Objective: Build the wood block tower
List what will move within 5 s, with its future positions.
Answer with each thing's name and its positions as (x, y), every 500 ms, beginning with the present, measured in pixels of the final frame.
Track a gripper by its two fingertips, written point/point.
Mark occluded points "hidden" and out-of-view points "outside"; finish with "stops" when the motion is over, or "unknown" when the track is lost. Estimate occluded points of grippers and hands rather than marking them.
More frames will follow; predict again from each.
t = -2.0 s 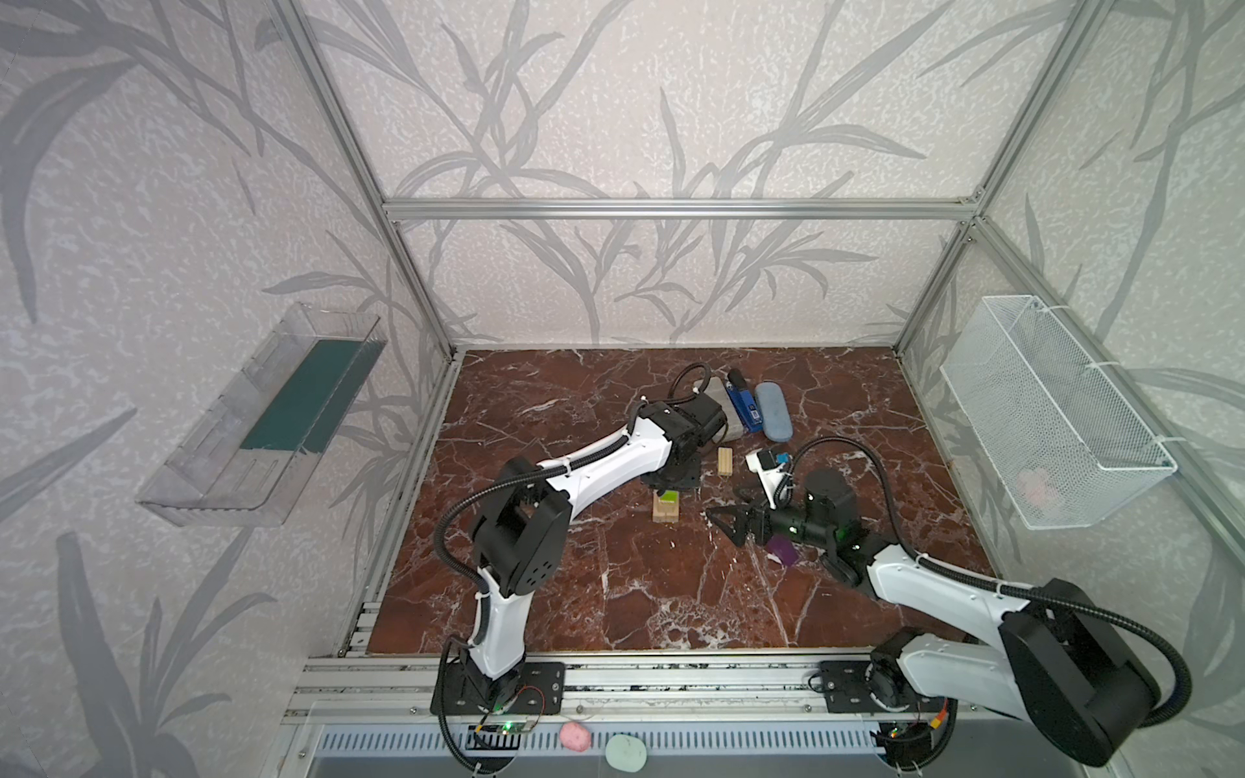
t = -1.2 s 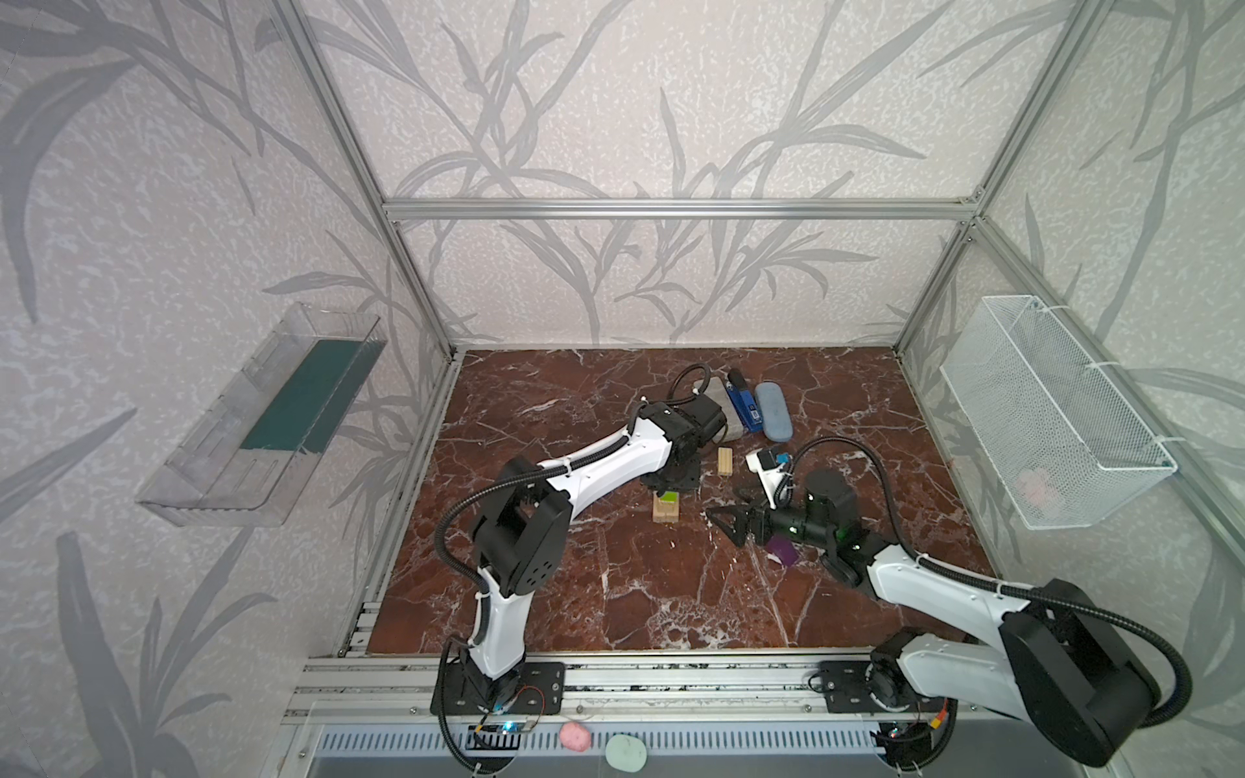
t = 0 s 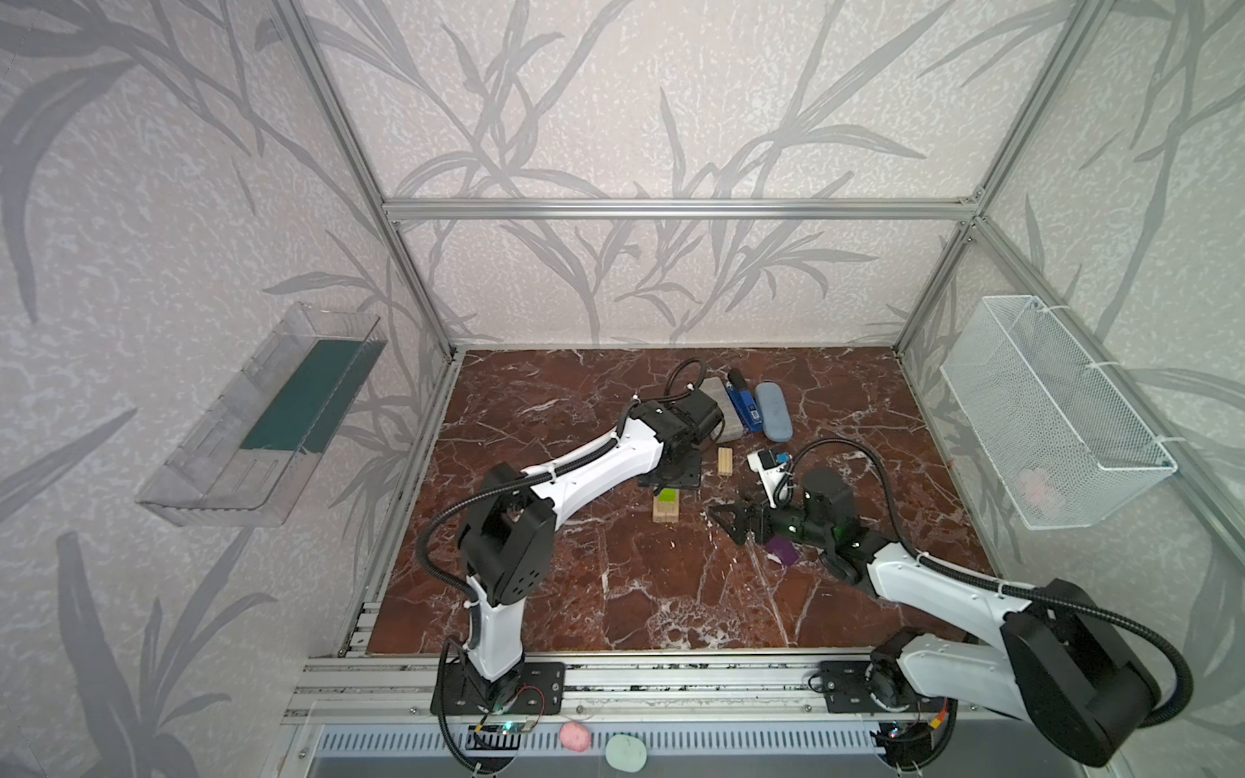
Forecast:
robot's left gripper: (654, 477)/(687, 479) (616, 462)/(665, 461) (590, 481)/(641, 480) (584, 492)/(635, 491) (587, 492)/(636, 490) (585, 492)/(635, 490) (583, 493)/(632, 491) (571, 512)/(621, 510) (556, 517)/(607, 513) stops
robot's right gripper: (710, 510)/(738, 492) (715, 468)/(757, 463) (713, 470)/(751, 468) (713, 462)/(742, 463) (713, 455)/(736, 456) (716, 458)/(735, 459) (722, 469)/(737, 468) (720, 479)/(736, 477) (690, 473)/(707, 473) (664, 471)/(681, 471) (661, 469)/(678, 470)

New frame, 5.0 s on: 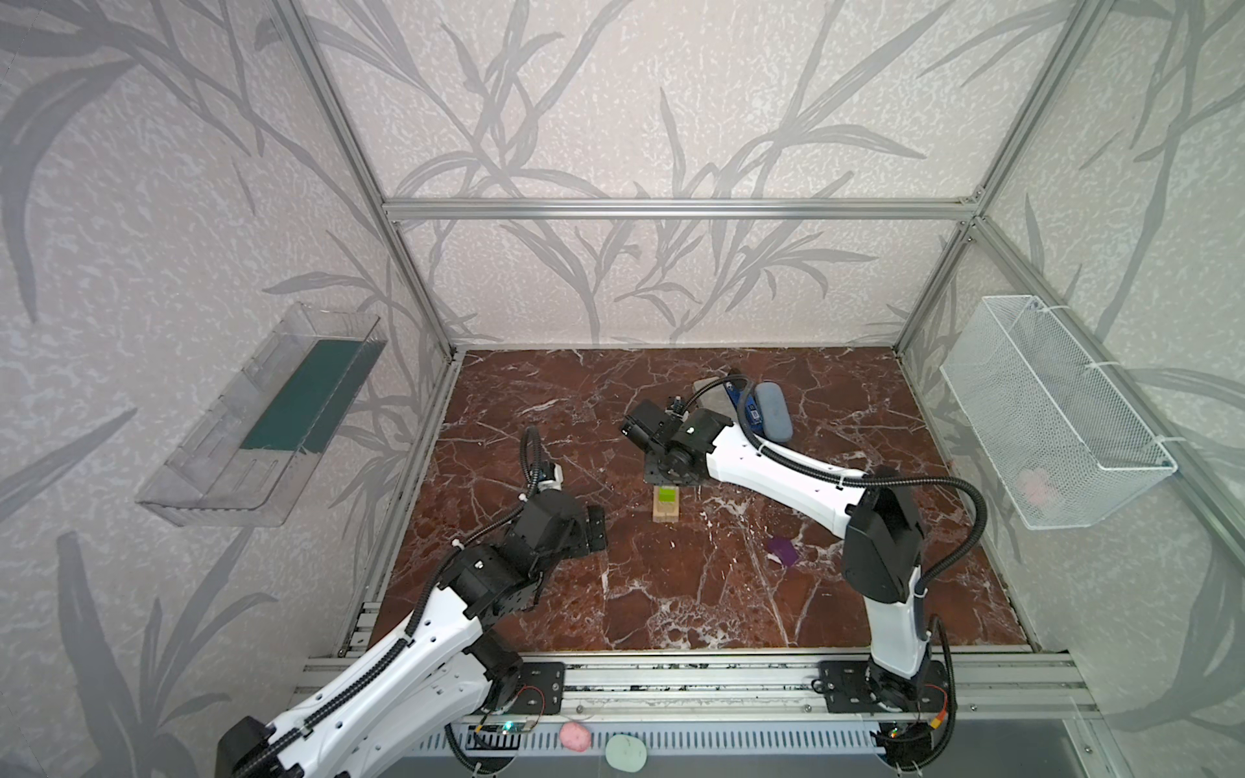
robot's left gripper: (550, 520)/(601, 512) (550, 520)/(602, 512) (550, 520)/(602, 512) (550, 520)/(601, 512) (550, 520)/(602, 512) (550, 520)/(601, 512) (550, 520)/(601, 512) (551, 519)/(602, 511) (551, 519)/(602, 511) (557, 515)/(608, 508) (585, 524)/(634, 520)
robot's right gripper: (661, 469)/(677, 470) (659, 468)/(675, 468) (659, 468)/(675, 469) (656, 470)/(675, 470) (656, 470)/(675, 470) (656, 472)/(674, 473) (657, 473)/(675, 474) (657, 477)/(679, 478) (645, 473)/(682, 473) (665, 463)/(719, 454) (740, 498)/(791, 493)

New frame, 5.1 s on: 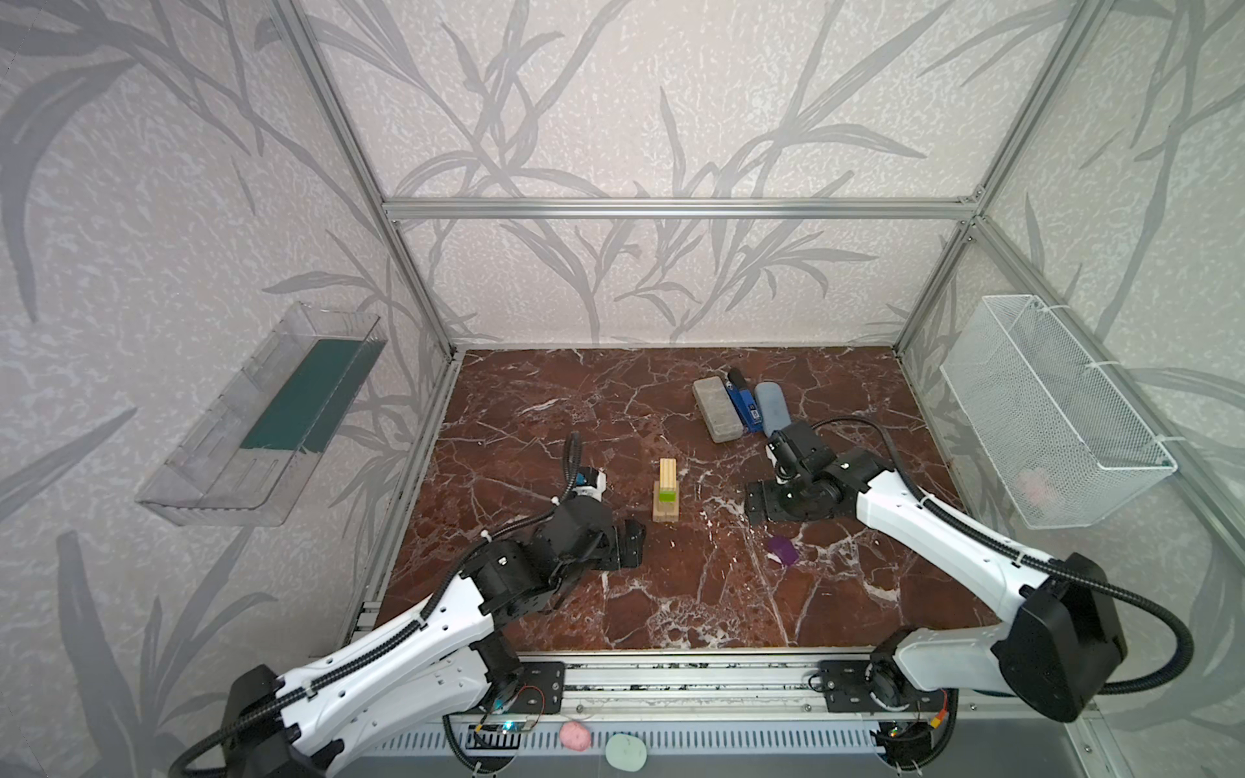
purple block: (782, 550) (782, 550) (779, 555) (777, 560) (775, 561) (770, 551) (753, 518) (714, 480) (682, 470) (669, 467) (666, 470)
robot's left gripper: (594, 529)/(644, 529) (595, 531)/(646, 530) (585, 528)/(636, 527) (582, 526)/(634, 530) (594, 528)/(645, 540) (600, 525)/(650, 538) (588, 520)/(639, 530) (571, 515)/(623, 518) (565, 519)/(615, 517) stops
robot's right gripper: (747, 509)/(797, 506) (741, 528)/(787, 528) (744, 564)/(782, 558) (758, 559)/(789, 562) (764, 556)/(786, 558) (759, 557)/(775, 557) (741, 518)/(758, 518) (698, 465)/(714, 465) (670, 468)/(687, 469) (662, 467)/(679, 467) (658, 468)/(675, 468)

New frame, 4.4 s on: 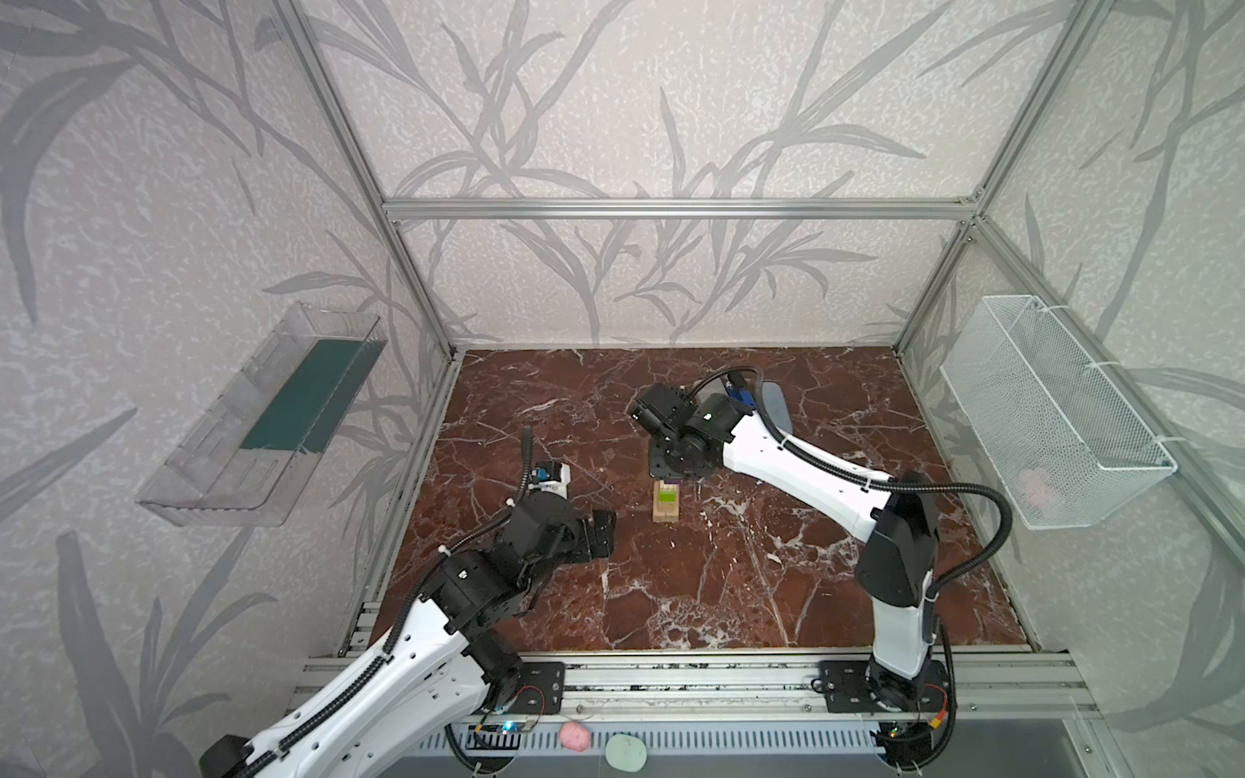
robot's left gripper: (564, 519)/(614, 515) (561, 522)/(611, 518) (559, 524)/(610, 520) (558, 525)/(608, 520) (558, 525)/(608, 521) (557, 525)/(608, 520) (557, 525)/(608, 520) (557, 525)/(608, 520) (557, 525)/(607, 520) (551, 525)/(602, 520) (483, 483)/(534, 460)
robot's right gripper: (662, 465)/(679, 465) (658, 468)/(675, 468) (656, 467)/(673, 467) (658, 468)/(675, 468) (658, 469)/(674, 468) (656, 466)/(674, 466) (656, 465)/(676, 465) (658, 465)/(675, 465) (656, 465)/(678, 465) (659, 457)/(701, 456) (808, 455)/(863, 461)

